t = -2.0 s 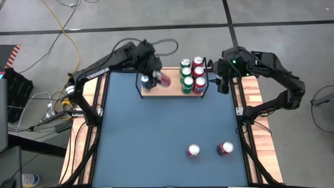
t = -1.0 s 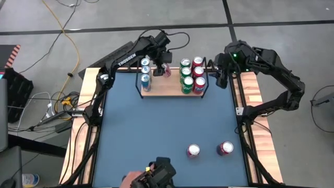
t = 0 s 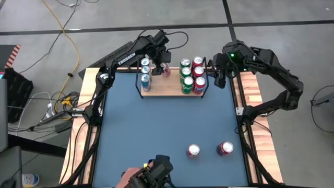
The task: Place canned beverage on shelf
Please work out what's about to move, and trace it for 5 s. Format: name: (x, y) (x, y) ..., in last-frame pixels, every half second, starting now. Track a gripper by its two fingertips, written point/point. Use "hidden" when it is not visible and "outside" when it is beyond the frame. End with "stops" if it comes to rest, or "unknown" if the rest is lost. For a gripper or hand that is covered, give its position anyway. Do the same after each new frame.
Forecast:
robot's left gripper: (166, 63)/(165, 71) (165, 65)/(164, 73) (166, 64)/(165, 73) (168, 62)/(167, 72) (168, 57)/(168, 68) (168, 55)/(168, 66) (179, 85)/(176, 98) (189, 110)/(188, 125) (202, 135)/(203, 151) (201, 140)/(203, 154) (197, 144)/(199, 158)
robot's right gripper: (207, 74)/(210, 64) (208, 74)/(210, 64) (208, 74)/(211, 64) (208, 74)/(210, 64) (208, 74)/(211, 64) (208, 74)/(210, 64) (210, 73)/(212, 62) (215, 67)/(218, 57) (215, 72)/(218, 63) (218, 75)/(221, 65) (218, 75)/(221, 66)

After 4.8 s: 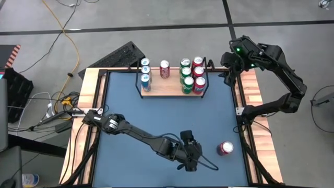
dark red soda can: hidden hidden hidden hidden (190, 119) (177, 99) (169, 84) (176, 86) (178, 91) (169, 84) (166, 81)
robot's left gripper: (199, 142)/(200, 156) (196, 146)/(198, 158) (196, 144)/(197, 155) (198, 135)/(199, 146) (195, 116)/(196, 128) (178, 92)/(178, 103) (171, 75)/(171, 84) (179, 77)/(179, 86) (184, 79)/(184, 89) (170, 75)/(172, 84) (166, 72)/(167, 81)
robot's right gripper: (218, 75)/(221, 66) (218, 75)/(221, 66) (219, 75)/(222, 65) (224, 72)/(227, 62) (230, 70)/(234, 60) (230, 70)/(234, 59) (224, 66)/(229, 57) (224, 66)/(228, 56) (224, 66)/(228, 56) (221, 64)/(225, 54) (219, 65)/(223, 55)

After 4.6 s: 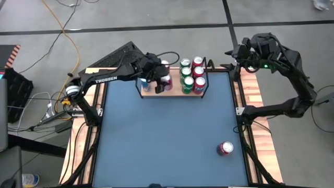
robot's left gripper: (169, 73)/(171, 82) (165, 72)/(167, 81) (165, 74)/(167, 83) (166, 73)/(168, 82) (167, 71)/(169, 81) (168, 71)/(170, 81) (167, 69)/(170, 80) (172, 67)/(175, 78) (173, 86)/(173, 86) (172, 81)/(172, 81) (169, 75)/(169, 75)

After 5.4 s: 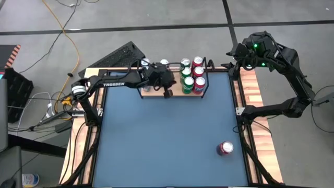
robot's left gripper: (177, 82)/(177, 82) (184, 70)/(185, 77) (176, 61)/(176, 70) (168, 54)/(170, 63) (156, 56)/(158, 64) (149, 60)/(151, 68) stops
robot's right gripper: (221, 64)/(226, 55) (223, 77)/(226, 68) (222, 99)/(225, 90) (198, 90)/(201, 80) (168, 81)/(170, 72) (162, 78)/(165, 69) (163, 75)/(166, 67) (163, 76)/(166, 67) (164, 76)/(166, 68) (165, 77)/(167, 69) (170, 77)/(172, 68)

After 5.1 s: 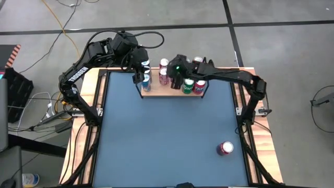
dark red soda can: (225, 149) (225, 149) (225, 149) (225, 149) (225, 149) hidden hidden hidden (209, 137) (195, 127) (182, 118)
robot's left gripper: (148, 60)/(150, 68) (158, 67)/(159, 74) (174, 78)/(174, 84) (175, 84)/(176, 91) (178, 90)/(179, 96) (179, 100)/(180, 106) (178, 103)/(179, 109) (177, 103)/(178, 110) (176, 100)/(177, 107) (174, 102)/(176, 110) (172, 108)/(173, 115)
robot's right gripper: (170, 75)/(172, 66) (175, 56)/(179, 48) (216, 85)/(219, 78) (228, 129)/(232, 122) (239, 150)/(241, 142) (232, 155)/(231, 140) (229, 156)/(226, 142) (227, 153)/(225, 143) (214, 140)/(214, 131) (197, 122)/(199, 114) (186, 121)/(186, 113)

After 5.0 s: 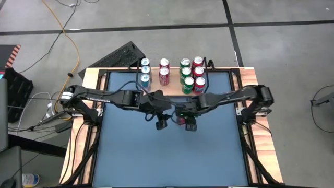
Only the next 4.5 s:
dark red soda can: (182, 118) (178, 123) (178, 126) (178, 126) (178, 126) (178, 126) (178, 126) (178, 126) (175, 118) (169, 98)
robot's left gripper: (172, 108)/(173, 115) (165, 105)/(167, 112) (162, 106)/(164, 113) (175, 107)/(177, 115) (183, 115)/(183, 129) (181, 114)/(184, 128) (180, 116)/(183, 129) (180, 120)/(182, 131) (181, 118)/(182, 129) (171, 90)/(172, 100)
robot's right gripper: (186, 121)/(186, 113) (181, 125)/(180, 115) (178, 123)/(176, 110) (204, 106)/(204, 91) (212, 107)/(213, 92) (210, 109)/(211, 94) (211, 110)/(212, 95) (212, 112)/(213, 97) (215, 111)/(215, 96) (223, 105)/(225, 90)

